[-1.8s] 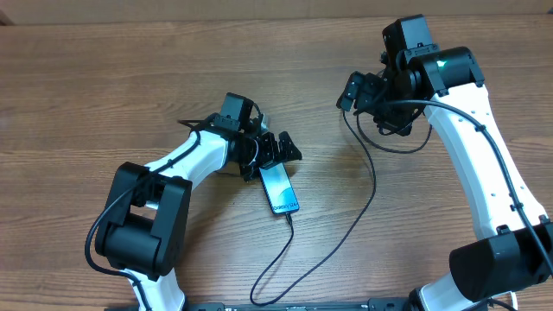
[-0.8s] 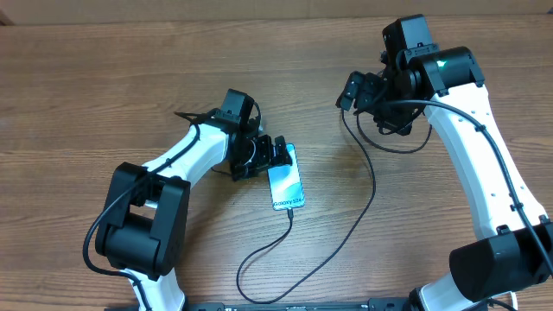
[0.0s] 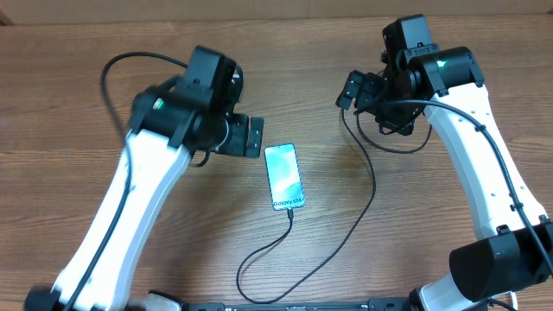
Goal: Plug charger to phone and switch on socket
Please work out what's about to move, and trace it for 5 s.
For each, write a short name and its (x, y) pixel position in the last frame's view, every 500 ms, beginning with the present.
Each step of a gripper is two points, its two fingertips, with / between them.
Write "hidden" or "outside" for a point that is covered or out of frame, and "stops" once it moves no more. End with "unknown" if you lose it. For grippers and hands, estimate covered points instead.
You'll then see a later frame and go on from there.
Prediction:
robot's right gripper: (341, 104)/(382, 122) (341, 105)/(382, 123) (369, 100)/(410, 118) (472, 91)/(510, 121) (466, 98)/(501, 124) (457, 102)/(491, 125) (451, 103)/(484, 124) (446, 104)/(479, 123) (443, 106)/(475, 125) stops

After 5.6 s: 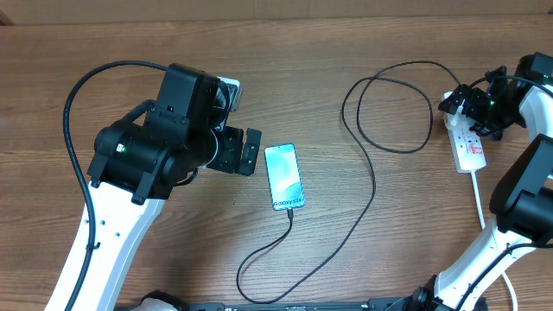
robot's left gripper: (206, 136)/(256, 147) (206, 136)/(256, 147) (206, 136)/(256, 147) (206, 136)/(256, 147) (206, 136)/(256, 147) (206, 136)/(256, 147) (206, 136)/(256, 147) (206, 136)/(256, 147) (194, 123)/(246, 135) (165, 144)/(216, 150) (148, 157)/(197, 161)
robot's right gripper: (440, 108)/(470, 126) (437, 110)/(462, 133) (475, 90)/(508, 118) (496, 102)/(537, 134) stops

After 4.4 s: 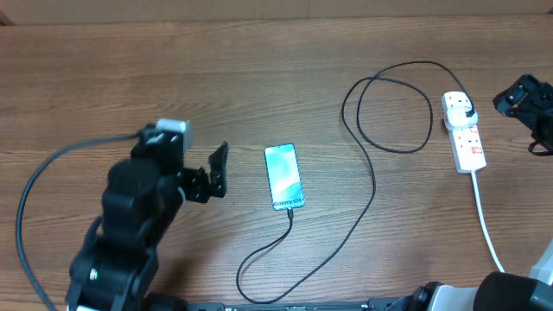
robot's left gripper: (173, 139)/(223, 146) (148, 154)/(198, 158) (147, 171)/(194, 172) (141, 183)/(187, 181) stops
robot's right gripper: (498, 101)/(540, 133) (498, 102)/(540, 133) (498, 102)/(540, 133) (498, 101)/(540, 133) (498, 101)/(540, 133) (498, 102)/(540, 133) (498, 101)/(540, 133) (498, 101)/(540, 133) (504, 89)/(547, 120) (462, 73)/(509, 91) (417, 102)/(462, 106)

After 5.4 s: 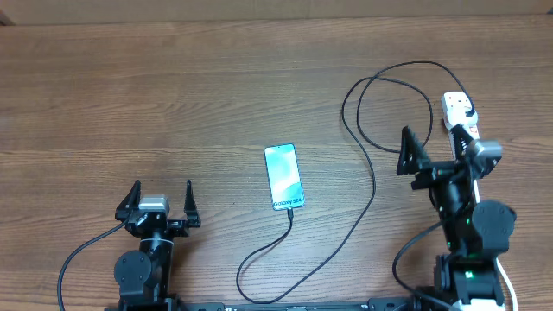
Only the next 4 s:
robot's right gripper: (406, 131)/(452, 128) (399, 158)/(444, 152) (396, 172)/(439, 169) (395, 175)/(438, 171) stops

